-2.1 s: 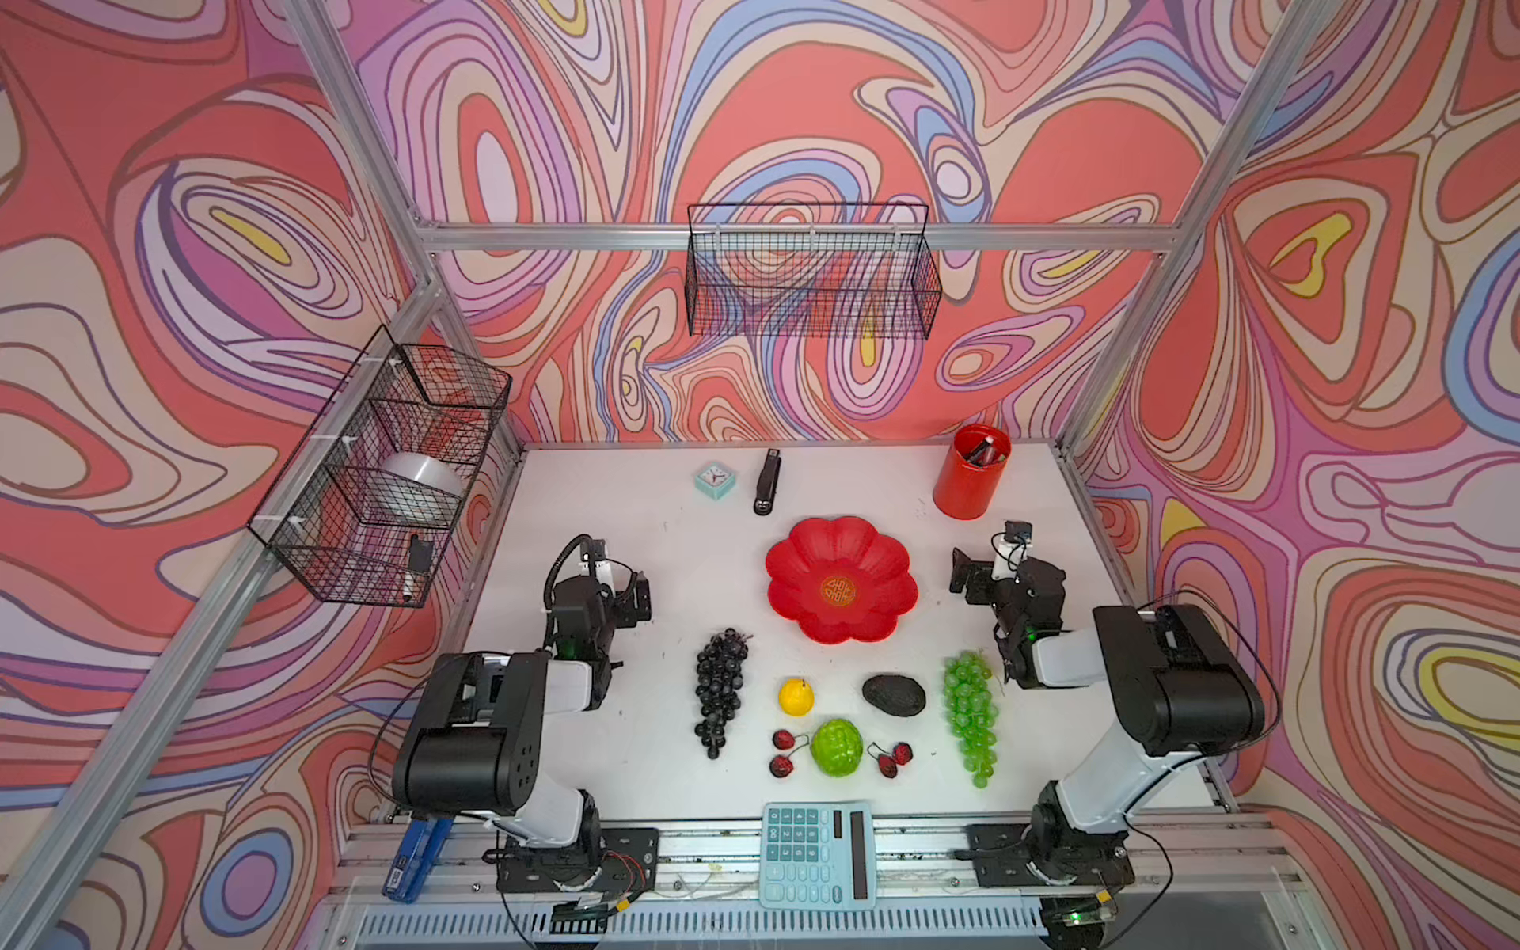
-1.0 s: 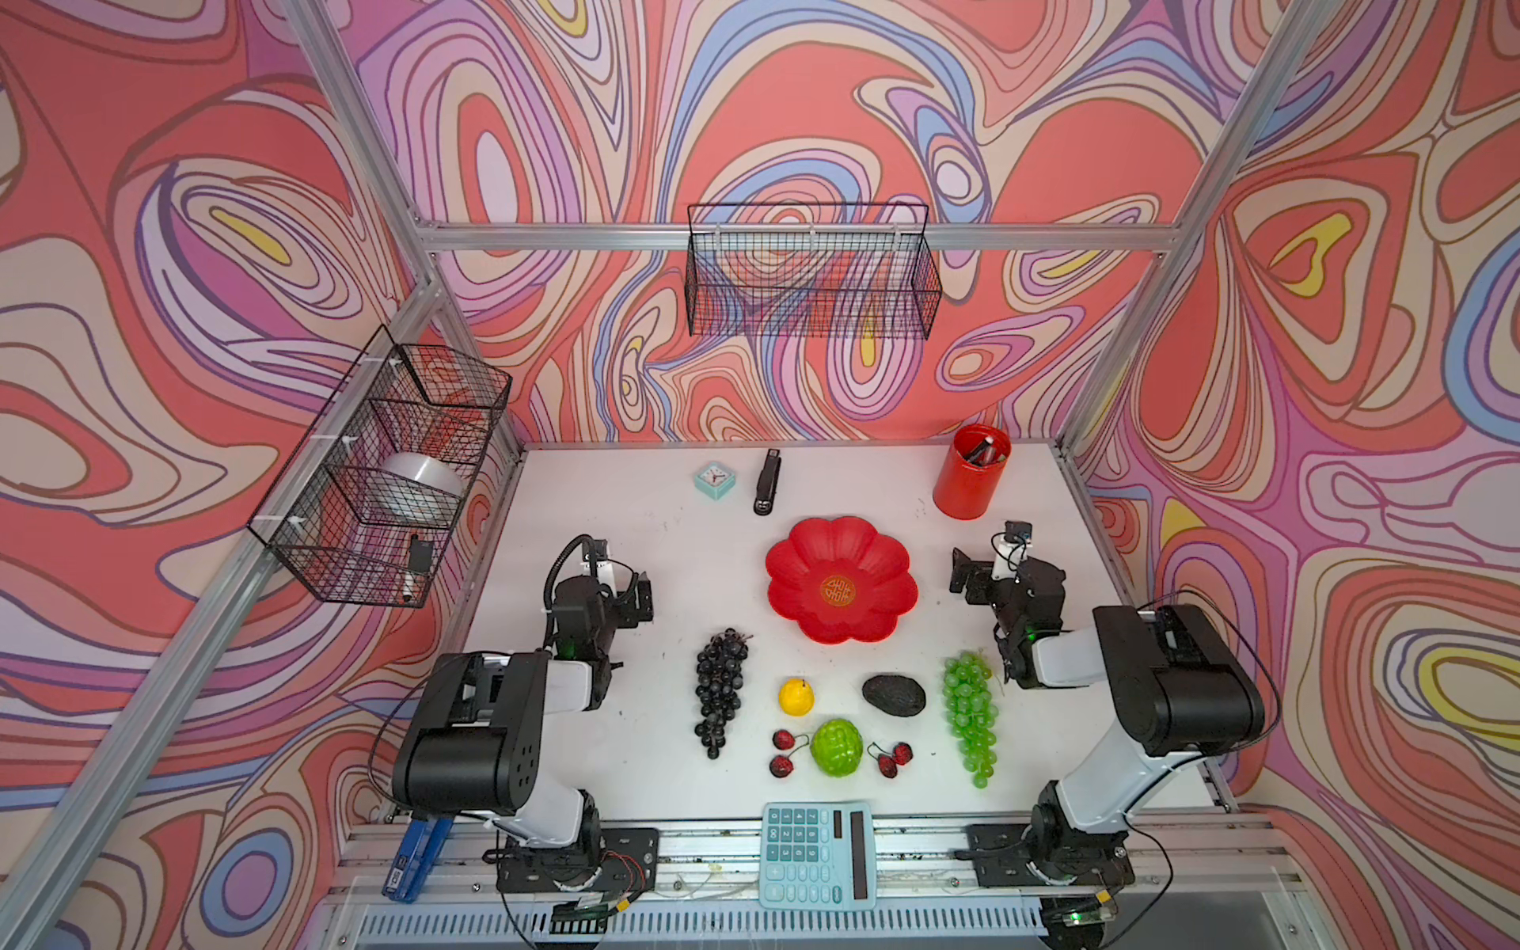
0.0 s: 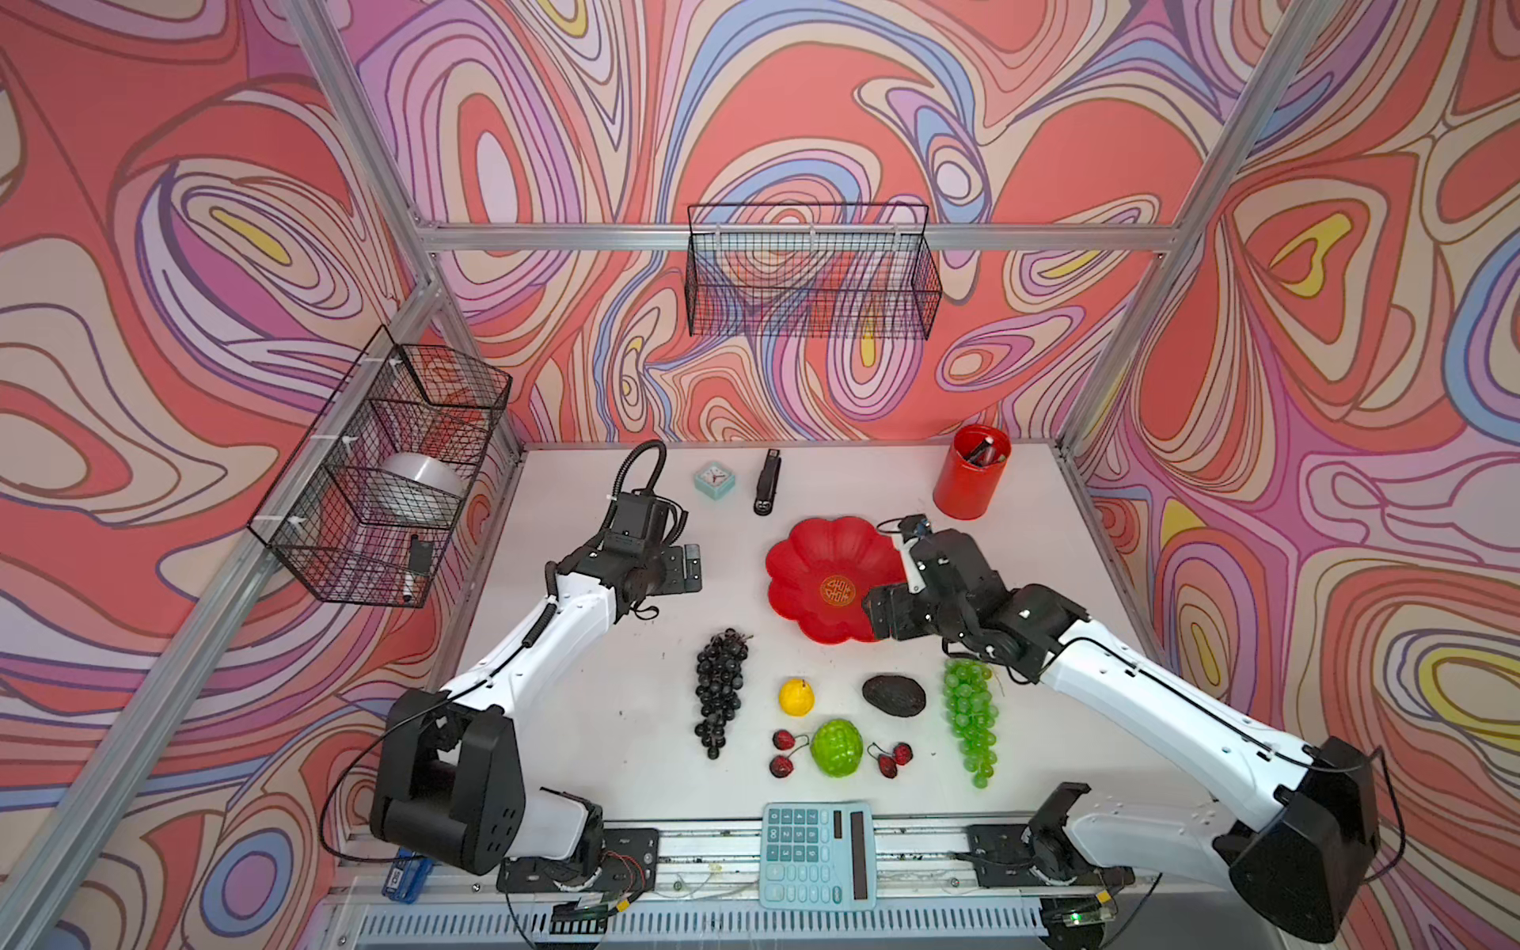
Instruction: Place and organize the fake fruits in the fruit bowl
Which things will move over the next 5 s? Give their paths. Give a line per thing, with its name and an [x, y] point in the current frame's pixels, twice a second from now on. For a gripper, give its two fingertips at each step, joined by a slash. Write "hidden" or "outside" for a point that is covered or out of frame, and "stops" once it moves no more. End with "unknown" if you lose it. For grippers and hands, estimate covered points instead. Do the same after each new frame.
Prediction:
dark avocado: [893, 693] [893, 694] [895, 699] [892, 703] [890, 691] [881, 621] [859, 571] stops
robot's left gripper: [634, 571]/[691, 566] [641, 576]/[698, 568] [644, 583]/[701, 574] [644, 587]/[701, 577] [646, 582]/[703, 572] [648, 572]/[705, 563] [641, 581]/[699, 572] [646, 586]/[703, 577] [646, 592]/[705, 580] [699, 622]/[751, 617] [771, 679]/[818, 693]
robot's right gripper: [864, 603]/[913, 594] [855, 698]/[907, 672] [862, 694]/[910, 676] [865, 707]/[906, 693] [877, 704]/[905, 695] [865, 580]/[893, 575] [848, 579]/[872, 570] [850, 581]/[875, 574] [835, 579]/[874, 568] [840, 540]/[883, 528] [876, 572]/[920, 562]

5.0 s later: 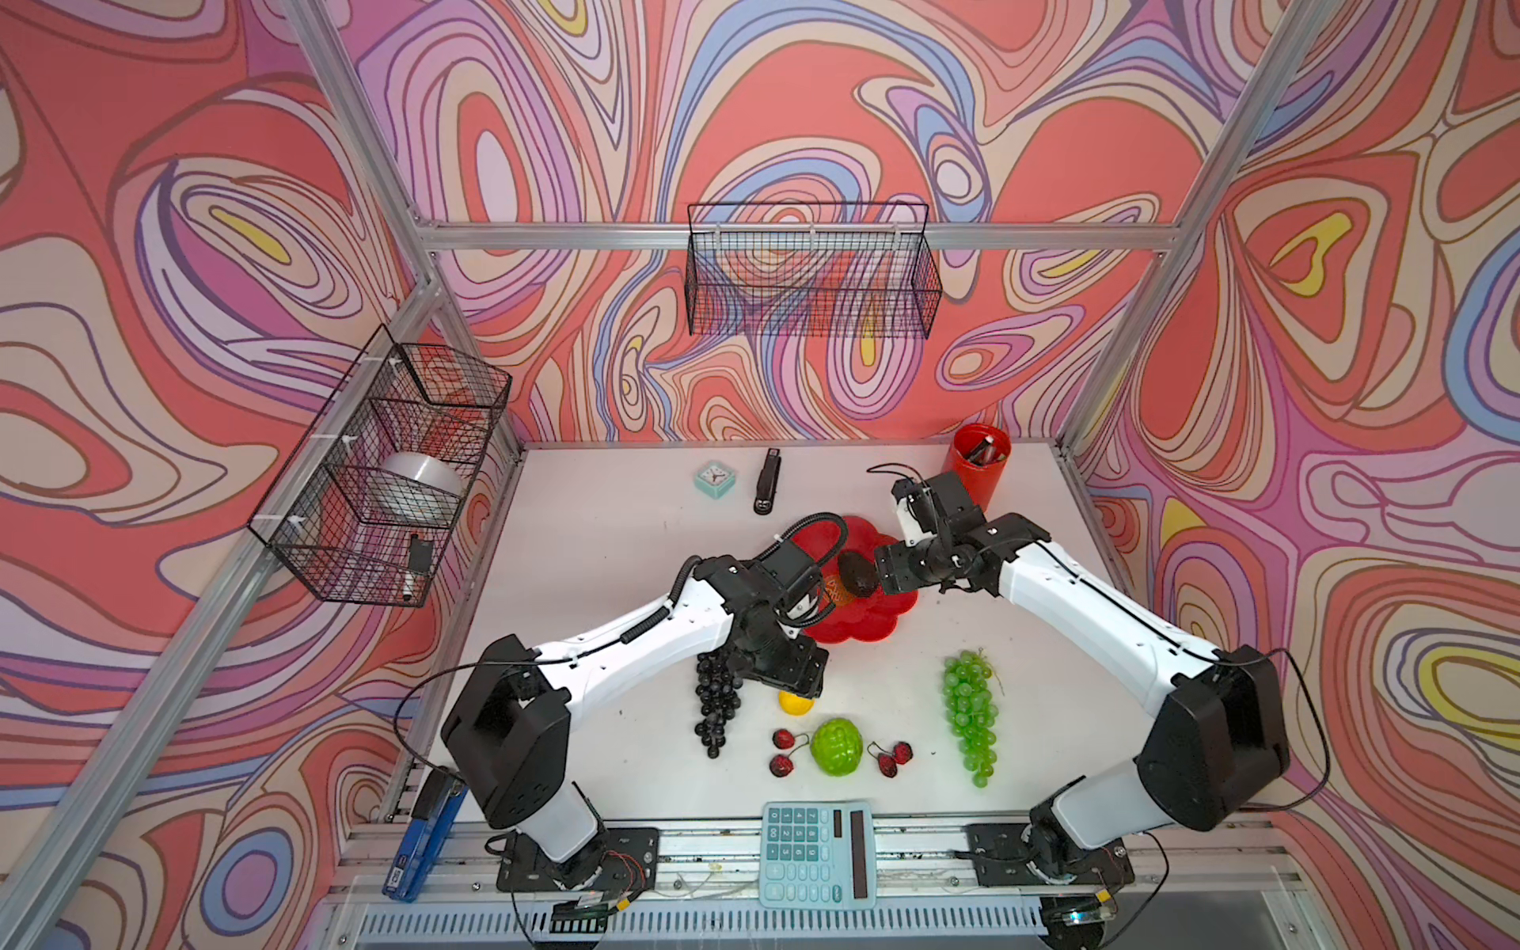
yellow lemon: [796, 696] [796, 696] [796, 696] [796, 698] [789, 677] [809, 573] [817, 558] stops
robot's left gripper: [771, 679]/[818, 693] [774, 687]/[819, 701] [783, 689]/[820, 701] [783, 698]/[815, 708] [779, 677]/[803, 681] [805, 562]/[828, 562] [811, 561]/[831, 561] [814, 564]/[837, 563] [810, 562]/[843, 561] [790, 549]/[826, 551] [740, 592]/[781, 598]
robot's right gripper: [876, 572]/[920, 562] [885, 578]/[931, 570] [887, 583]/[932, 575] [886, 581]/[931, 573] [885, 577]/[931, 569] [882, 564]/[926, 556] [886, 568]/[931, 559] [889, 570]/[935, 562] [889, 569]/[936, 561] [876, 576]/[921, 566] [816, 693]/[863, 673]

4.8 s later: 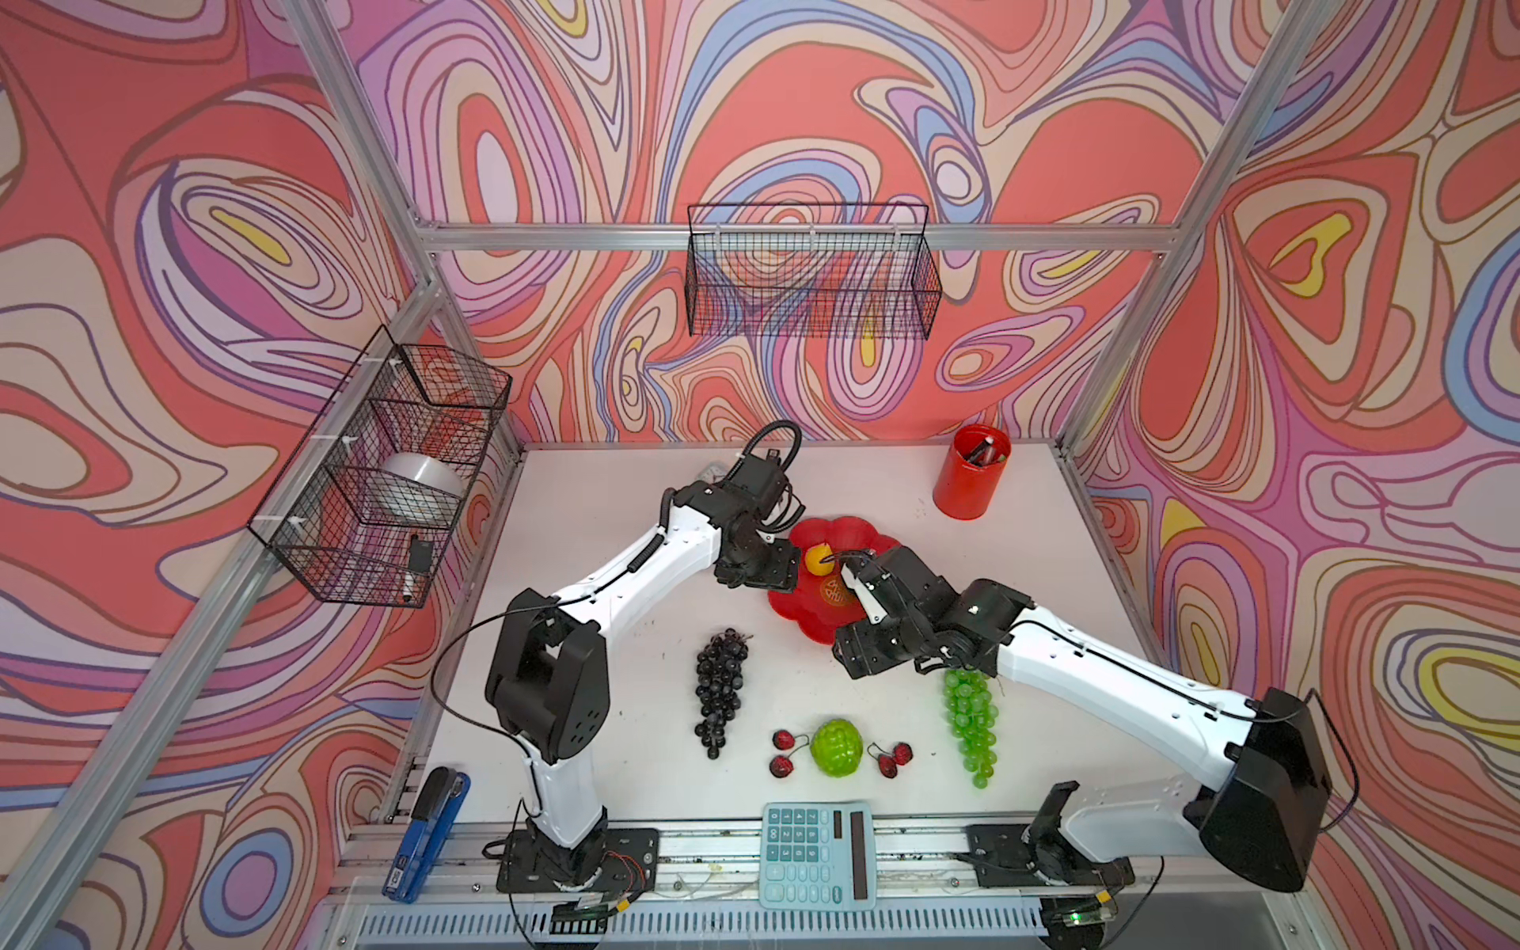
round bumpy green fruit: [836, 746] [836, 746] [838, 747] [843, 732] [856, 650] [867, 585] [865, 594] stops
robot's left gripper: [754, 579]/[795, 583] [735, 599]/[776, 604] [731, 601]/[772, 606] [731, 601]/[771, 605] [731, 601]/[771, 605] [719, 594]/[760, 598] [714, 598]/[756, 601] [709, 604]/[752, 607] [705, 609]/[754, 611] [710, 612]/[756, 614] [723, 646]/[761, 648]
robot's right gripper: [836, 651]/[879, 634] [803, 734]/[853, 715] [813, 751]/[859, 737] [817, 747]/[861, 732] [828, 663]/[872, 653] [845, 577]/[886, 572] [844, 589]/[883, 584] [845, 599]/[883, 594] [844, 596]/[890, 589] [846, 555]/[892, 547] [862, 560]/[897, 555]

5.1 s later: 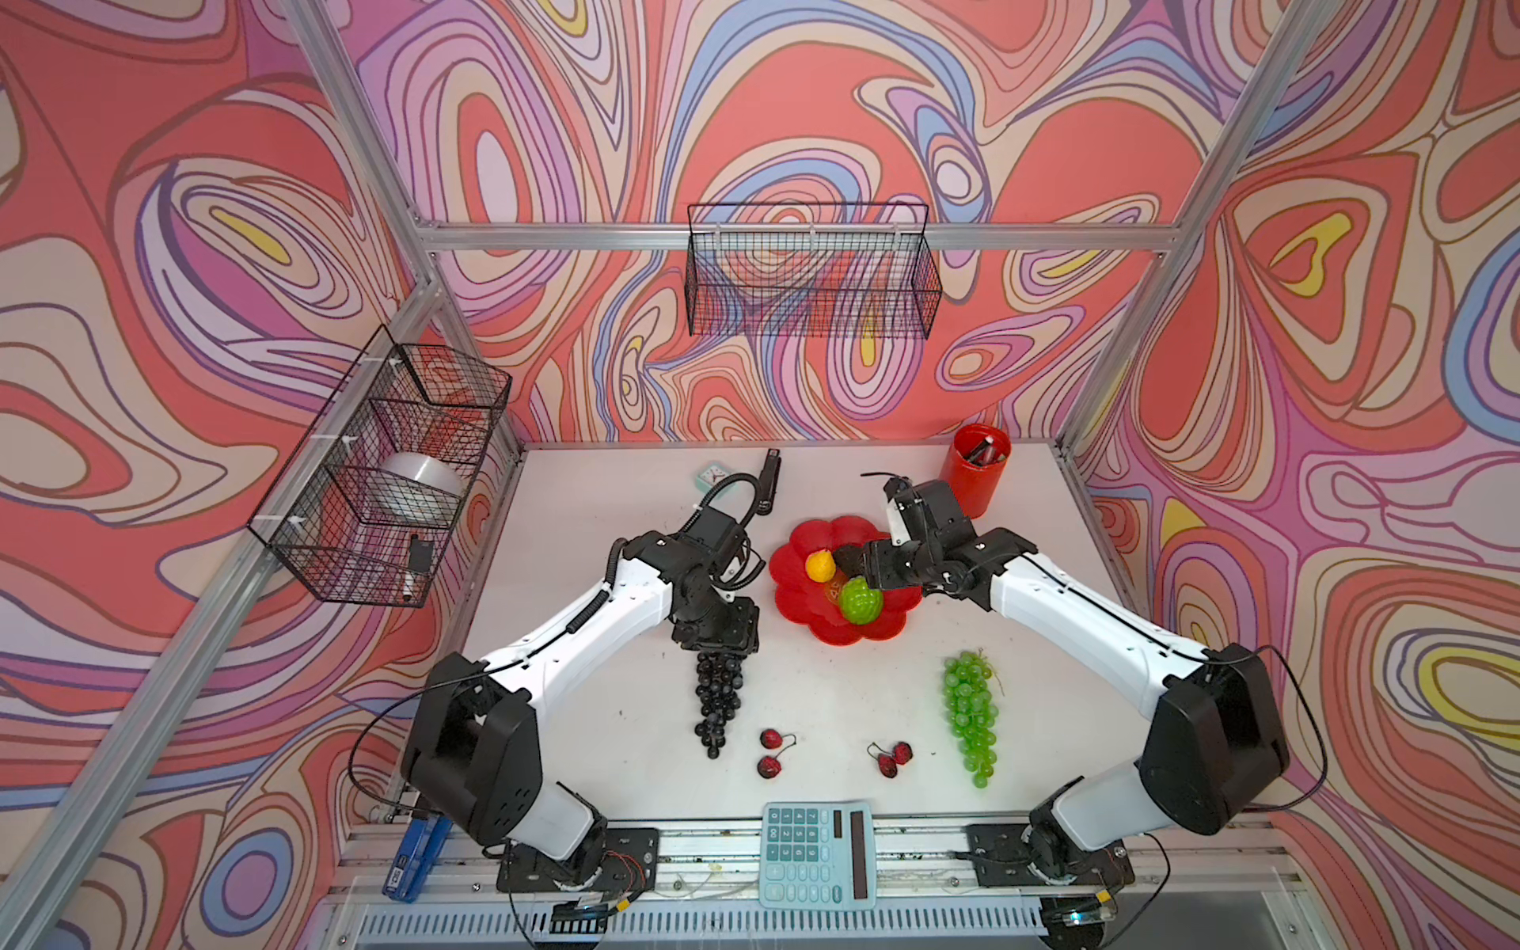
black grape bunch: [720, 686] [720, 686] [720, 686] [720, 686] [720, 686] [720, 686] [720, 686] [720, 686] [720, 686] [729, 656] [764, 608]
robot's left gripper: [722, 647]/[756, 649] [714, 630]/[750, 633] [722, 632]/[748, 633] [722, 635]/[747, 636] [708, 626]/[740, 628] [726, 641]/[744, 641] [733, 642]/[741, 641] [725, 646]/[744, 645] [733, 647]/[738, 647] [729, 626]/[729, 626] [764, 557]/[764, 557]

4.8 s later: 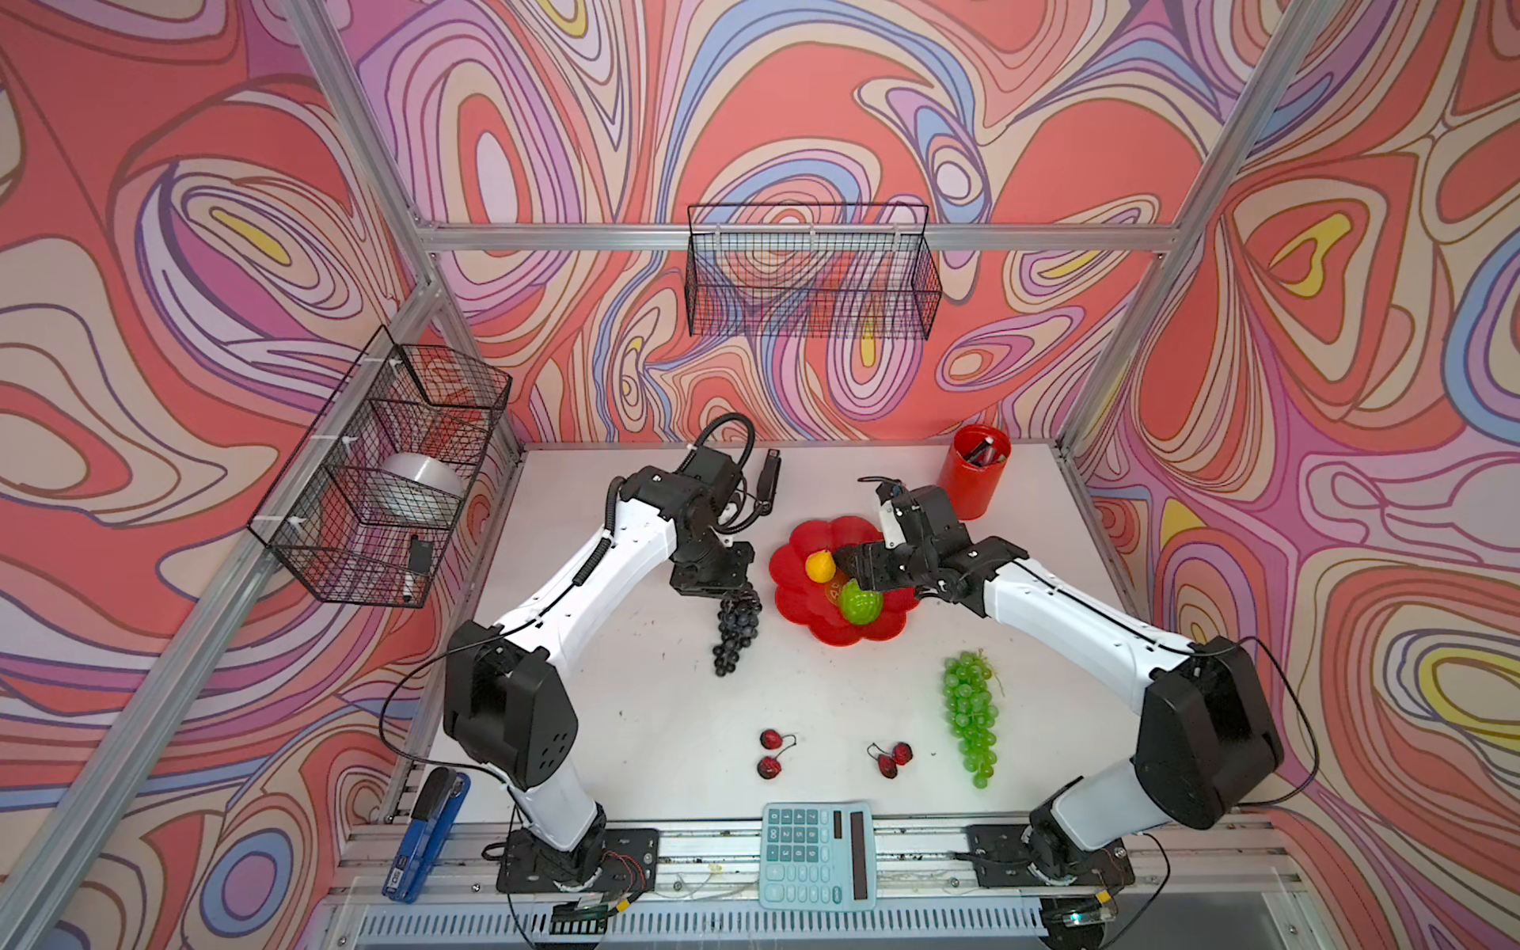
black grape bunch: [736, 625] [796, 589] [827, 588] [843, 589] [837, 597] [826, 594] [818, 587] stops
robot's left gripper: [738, 597]/[738, 597] [799, 536]/[799, 536] [835, 550]/[835, 550] [848, 559]/[848, 559] [841, 580]/[841, 580] [816, 564]/[816, 564] [803, 565]/[803, 565] [792, 569]/[792, 569] [777, 565]/[803, 563] [757, 554]/[787, 555] [755, 584]/[784, 583]
robot's right gripper: [850, 562]/[885, 557] [882, 523]/[917, 522] [887, 527]/[922, 527] [891, 530]/[926, 529] [891, 530]/[926, 529] [888, 533]/[923, 533] [886, 527]/[921, 527] [883, 528]/[919, 528] [879, 533]/[915, 534] [916, 581]/[957, 586] [978, 636]/[1020, 666]

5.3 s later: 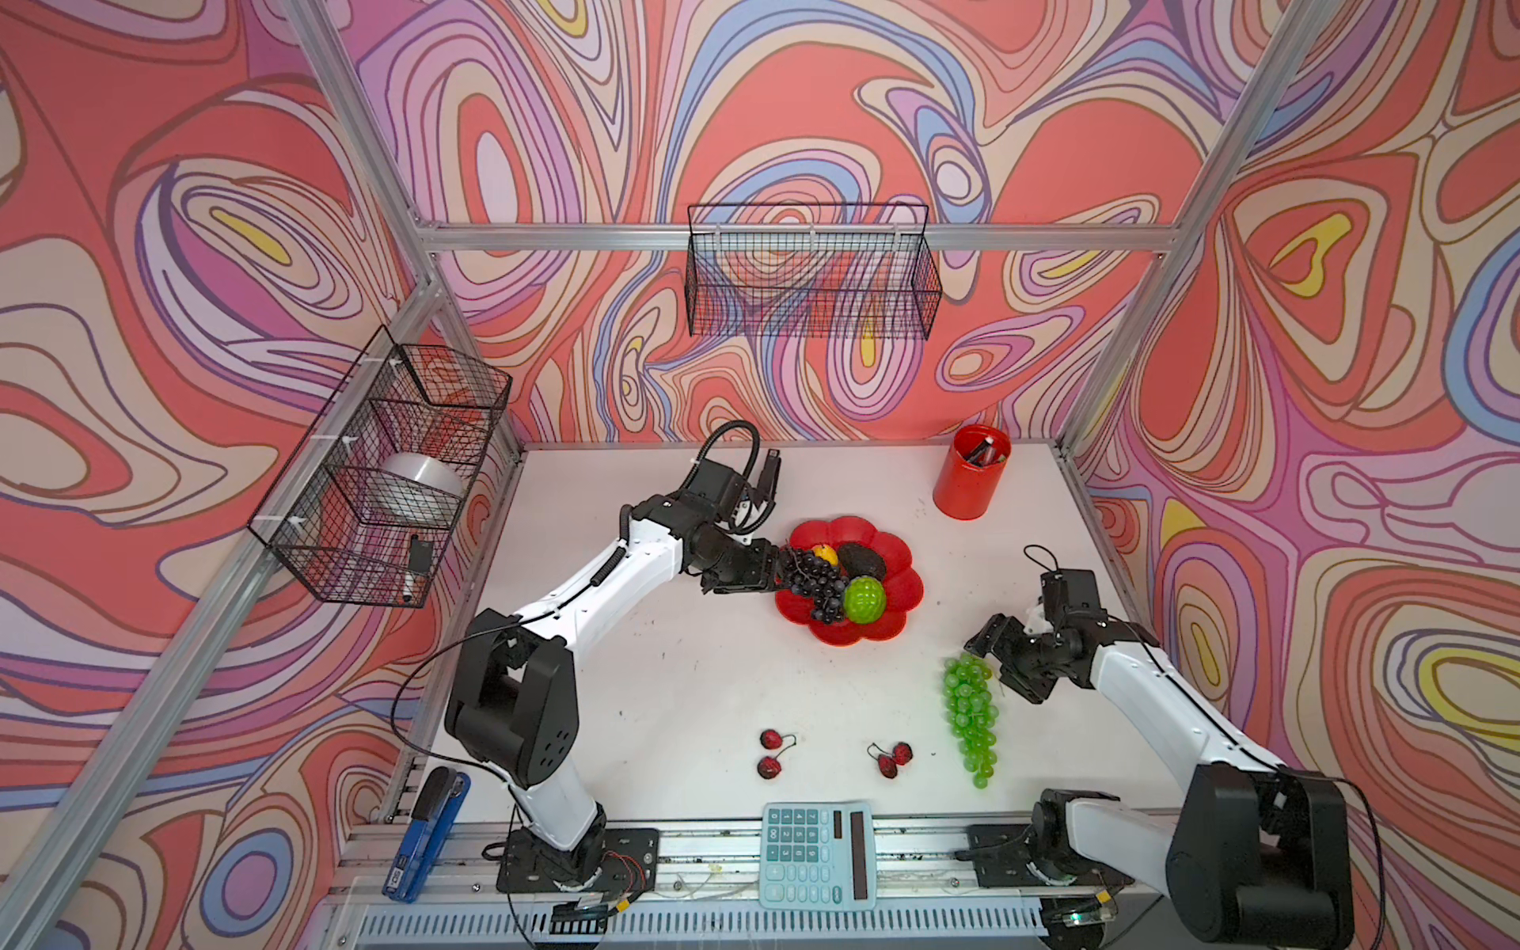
green grape bunch: [969, 712] [967, 710] [967, 708] [967, 708] [967, 708] [966, 708] [964, 708] [964, 708] [965, 706] [971, 682] [981, 629]
robot's right gripper: [968, 646]/[1001, 677] [955, 643]/[970, 660] [958, 614]/[977, 630] [960, 623]/[988, 643] [965, 637]/[989, 661] [964, 645]/[980, 662] [964, 648]/[978, 663] [968, 660]/[976, 669] [973, 663]/[973, 664] [984, 644]/[985, 645] [996, 607]/[996, 607]

